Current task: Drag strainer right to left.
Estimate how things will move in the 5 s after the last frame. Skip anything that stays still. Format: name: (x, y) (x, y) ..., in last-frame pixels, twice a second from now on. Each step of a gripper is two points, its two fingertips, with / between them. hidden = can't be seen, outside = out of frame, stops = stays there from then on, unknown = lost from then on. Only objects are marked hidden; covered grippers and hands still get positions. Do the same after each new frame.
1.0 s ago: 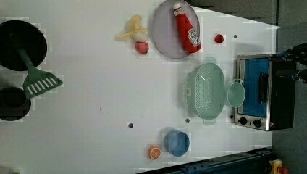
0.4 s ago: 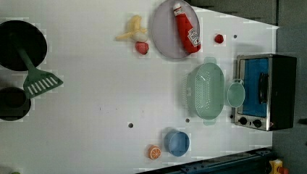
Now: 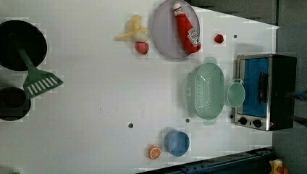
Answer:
green oval strainer: (205, 91) (205, 91) (205, 91) (204, 91) (201, 90) (194, 90) (181, 93) (170, 92) (161, 92) (145, 90) (128, 92)
black robot gripper: (285, 95)/(291, 118) (216, 94)/(225, 114) (201, 87)/(206, 106) (194, 81)/(195, 101) (191, 81)/(191, 102) (183, 83)/(183, 104) (168, 85)/(167, 108) (156, 83)/(156, 106) (145, 80)/(144, 104) (125, 78)/(124, 102) (109, 81)/(110, 107)

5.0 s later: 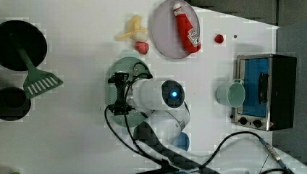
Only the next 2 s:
black robot gripper: (108, 81)/(108, 107) (126, 84)/(130, 109) (149, 85)/(157, 109) (230, 71)/(235, 99) (272, 63)/(276, 93)

